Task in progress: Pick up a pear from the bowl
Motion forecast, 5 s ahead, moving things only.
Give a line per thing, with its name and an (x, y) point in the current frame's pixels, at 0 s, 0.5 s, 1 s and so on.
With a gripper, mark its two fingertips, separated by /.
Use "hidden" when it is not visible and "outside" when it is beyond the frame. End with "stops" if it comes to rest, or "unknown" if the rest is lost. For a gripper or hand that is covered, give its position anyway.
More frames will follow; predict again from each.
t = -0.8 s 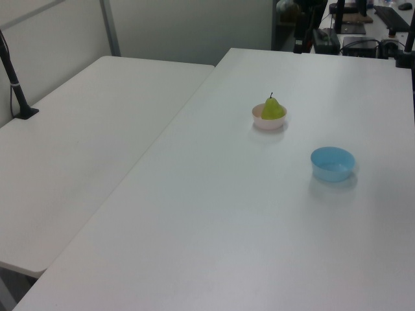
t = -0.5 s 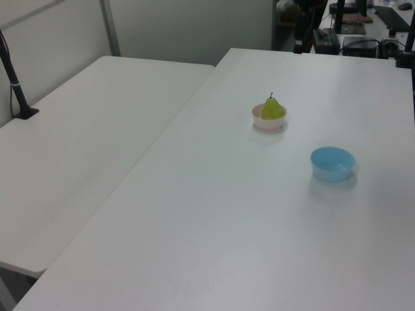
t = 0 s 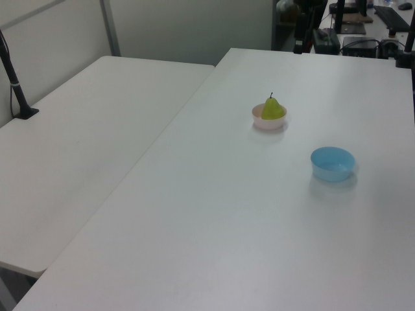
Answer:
green pear: (273, 110) (273, 110) (273, 110) (273, 110) (273, 110) (272, 110) (268, 96) (267, 69) (276, 63) (282, 69) (282, 83)
gripper: (303, 45)/(298, 54) (302, 45)/(306, 55) (290, 62)/(292, 74) (279, 90)/(273, 102) (278, 100)/(273, 113) (275, 109)/(272, 118) (272, 93)/(268, 102) (271, 66)/(267, 74) (279, 59)/(275, 67) (288, 66)/(284, 74) (287, 83)/(283, 90)

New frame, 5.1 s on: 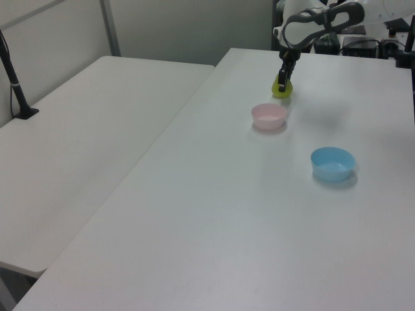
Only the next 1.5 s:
gripper: (287, 84)/(282, 92) (288, 79)/(282, 90) (288, 40)/(282, 51) (306, 41)/(303, 51)

